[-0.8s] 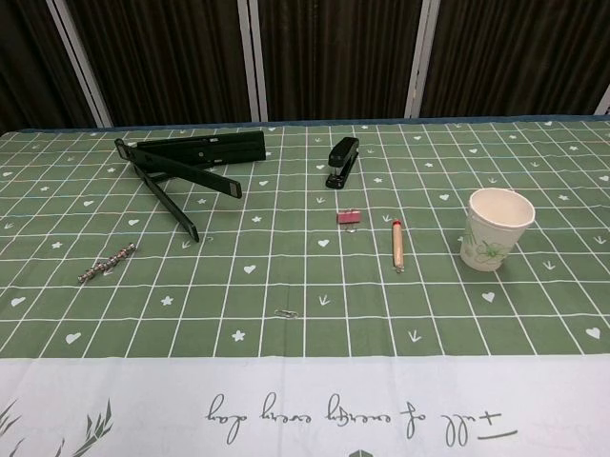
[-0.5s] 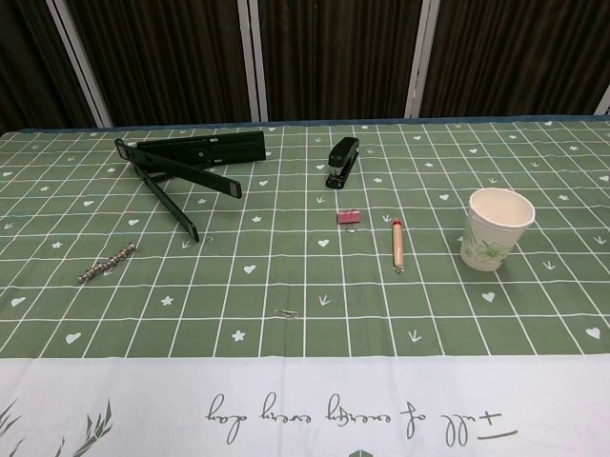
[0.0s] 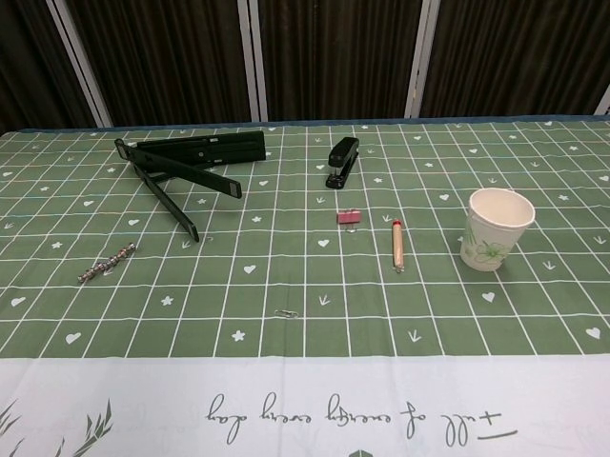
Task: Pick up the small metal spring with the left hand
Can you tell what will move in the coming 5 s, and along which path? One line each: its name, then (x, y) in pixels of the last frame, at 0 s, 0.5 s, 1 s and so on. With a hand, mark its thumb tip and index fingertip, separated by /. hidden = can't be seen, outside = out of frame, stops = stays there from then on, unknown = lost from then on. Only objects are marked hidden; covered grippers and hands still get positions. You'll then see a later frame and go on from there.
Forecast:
beaded metal rod: (108, 264) (108, 264) (108, 264) (108, 264) (108, 263) (105, 254) (104, 261) (104, 261) (104, 261) (104, 261) (100, 251)
five-fingered robot hand: outside (3, 244)/(14, 168) (55, 260)/(75, 182) (86, 273)/(104, 195) (96, 277)/(112, 202) (80, 261)/(97, 200) (76, 257)/(91, 221) (69, 267)/(71, 257) (78, 270)/(79, 261) (81, 273)/(79, 265) (76, 260)/(76, 252)

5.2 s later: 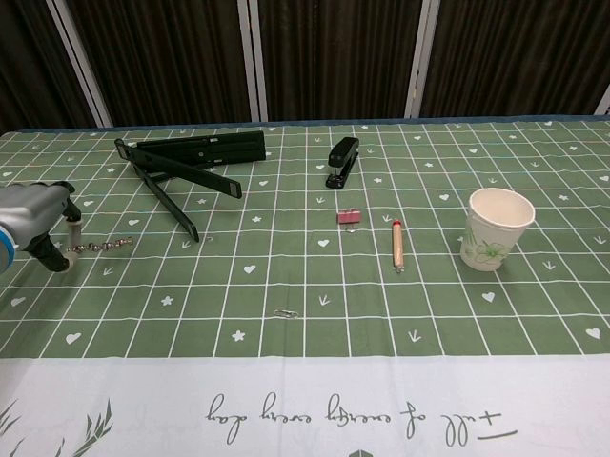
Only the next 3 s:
beaded metal rod: (99, 247) (107, 206) (139, 207) (190, 214) (244, 229) (278, 255) (281, 270)
five-fingered robot hand: (73, 254)/(75, 247) (77, 202)/(82, 194) (116, 189)/(123, 183) (168, 194)/(177, 188) (227, 211)/(236, 207) (263, 237)/(272, 234) (265, 253)/(275, 249)

